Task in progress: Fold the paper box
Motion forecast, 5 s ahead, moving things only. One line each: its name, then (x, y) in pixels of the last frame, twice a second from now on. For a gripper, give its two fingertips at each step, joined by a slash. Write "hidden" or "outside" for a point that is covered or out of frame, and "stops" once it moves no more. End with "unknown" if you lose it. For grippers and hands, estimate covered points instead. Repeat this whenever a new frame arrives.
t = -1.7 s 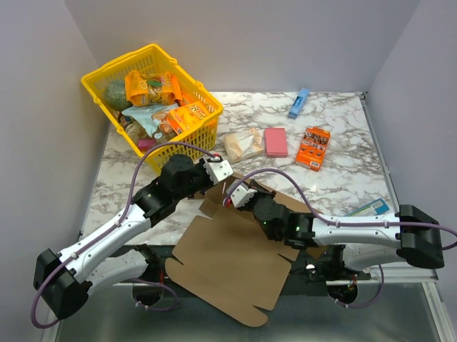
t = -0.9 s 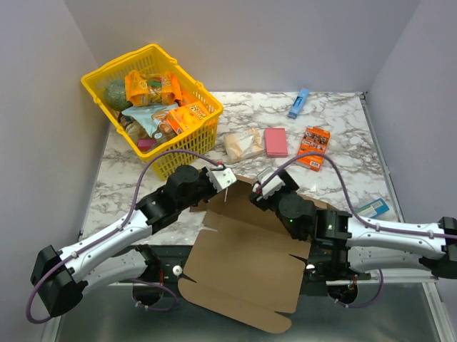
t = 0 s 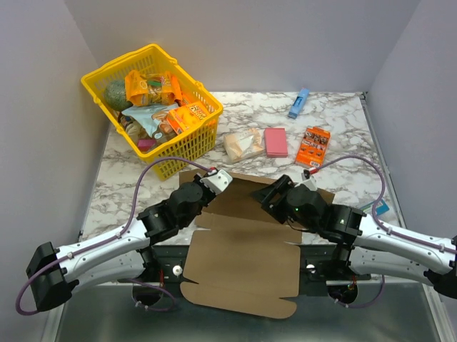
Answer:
brown cardboard box: (246, 242) (247, 241) (251, 236) (258, 224) (256, 212) (257, 202) (258, 202) (261, 201) (265, 195) stops
robot's left gripper: (212, 177)/(212, 177) (213, 178)/(213, 178) (212, 180)/(213, 180) (201, 167)/(224, 182) (201, 200)/(221, 206) (197, 213)/(216, 213) (198, 201)/(214, 199) (209, 195)/(221, 195) (225, 184)/(236, 185) (235, 182)/(246, 183) (231, 183)/(249, 187)
robot's right gripper: (252, 192)/(262, 204) (271, 179)/(274, 192) (270, 178)/(270, 178) (265, 168)/(265, 168) (262, 164)/(262, 164) (265, 158)/(265, 158) (268, 159)/(268, 159) (269, 160)/(269, 160) (271, 158)/(271, 158) stops

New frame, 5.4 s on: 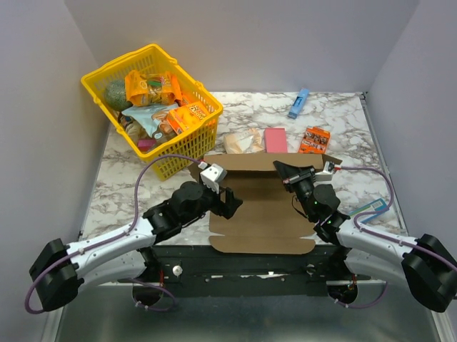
robot's left gripper: (226, 189)/(242, 200) (215, 159)/(234, 163) (199, 162)/(217, 159) (205, 156)/(220, 154) (215, 160)/(229, 158) (227, 158)/(236, 156) (230, 158)/(236, 156) (201, 152)/(219, 151) (187, 152)/(206, 152) (199, 162)/(214, 164) (209, 166)/(220, 170)

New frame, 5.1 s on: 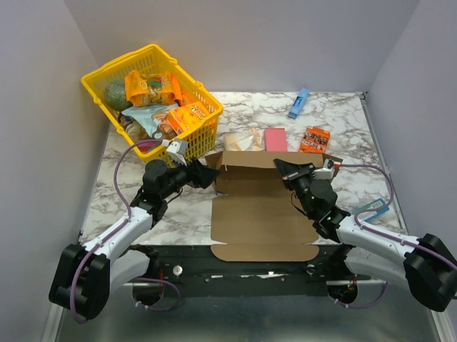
brown cardboard box: (266, 202) (266, 201) (265, 201) (265, 202) (266, 202) (266, 202) (266, 202) (270, 203) (273, 203) (276, 203) (277, 204)
robot's left gripper: (209, 166)/(220, 170) (190, 165)/(206, 167) (169, 172)/(183, 167) (173, 173)/(188, 169) (184, 171)/(196, 169) (180, 175)/(192, 175) (191, 182)/(202, 184) (207, 177)/(207, 177) (213, 179)/(213, 179) (232, 181)/(232, 181) (231, 183)/(243, 188)
robot's right gripper: (275, 160)/(275, 160) (275, 161)/(275, 161) (275, 161)/(275, 161) (276, 161)/(276, 161) (276, 161)/(276, 161) (276, 161)/(276, 161) (276, 161)/(276, 161) (276, 159)/(276, 159) (278, 158)/(278, 158) (283, 158)/(283, 158) (285, 162)/(285, 162)

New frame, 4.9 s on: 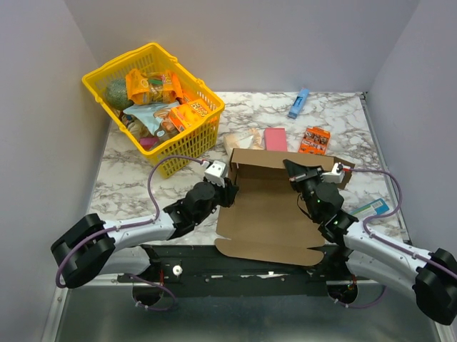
brown cardboard box: (278, 204) (276, 207) (276, 207) (276, 207) (276, 207) (276, 207) (275, 207) (273, 207) (271, 207) stops
robot's left gripper: (232, 184)/(239, 187) (220, 180)/(239, 190) (193, 177)/(213, 181) (209, 173)/(227, 179) (219, 173)/(236, 181) (224, 169)/(241, 178) (231, 165)/(243, 172) (235, 164)/(239, 166) (235, 163)/(236, 163) (233, 162)/(234, 162) (217, 167)/(233, 171)

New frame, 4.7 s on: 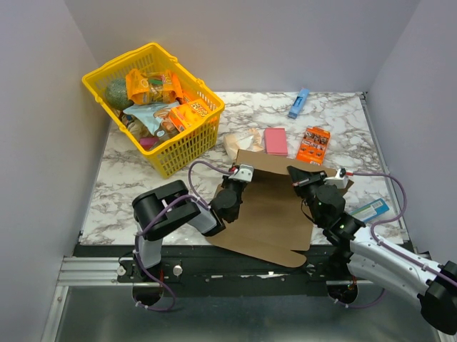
brown cardboard box: (270, 207) (268, 207) (268, 205) (268, 205) (263, 206) (255, 208) (244, 212) (243, 214) (243, 217) stops
robot's left gripper: (234, 162)/(234, 162) (212, 169)/(233, 175) (218, 168)/(239, 176) (220, 161)/(240, 166) (235, 159)/(238, 160) (217, 162)/(217, 162) (205, 170)/(205, 170) (205, 173)/(205, 173) (205, 175)/(205, 175) stops
robot's right gripper: (290, 168)/(290, 168) (288, 168)/(288, 168) (285, 167)/(293, 177) (292, 171)/(304, 182) (311, 179)/(331, 190) (290, 164)/(315, 169) (276, 164)/(299, 169) (274, 174)/(296, 179) (265, 172)/(283, 179) (266, 172)/(275, 181) (268, 174)/(270, 178)

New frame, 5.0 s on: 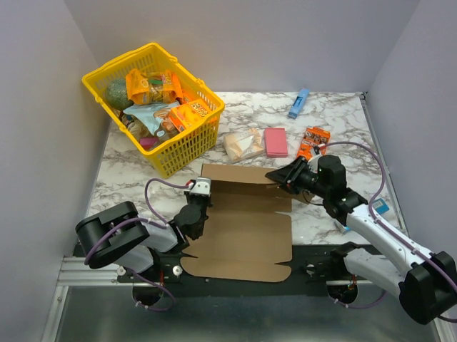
brown cardboard box: (243, 219) (243, 219) (242, 215) (241, 215) (241, 215) (239, 215) (237, 217) (235, 217) (235, 215) (235, 213) (232, 217)
robot's left gripper: (204, 178)/(204, 178) (205, 177)/(205, 177) (197, 180)/(197, 180) (194, 181)/(194, 181) (194, 182)/(194, 182) (194, 181)/(194, 181) (194, 180)/(194, 180) (193, 180)/(193, 180) (190, 181)/(190, 181) stops
robot's right gripper: (268, 174)/(270, 178) (268, 170)/(274, 181) (284, 184)/(296, 192) (279, 195)/(293, 203) (278, 196)/(287, 201) (272, 192)/(275, 193) (256, 194)/(267, 196) (247, 196)/(263, 198) (242, 195)/(259, 197) (253, 199)/(273, 198) (290, 178)/(313, 182)

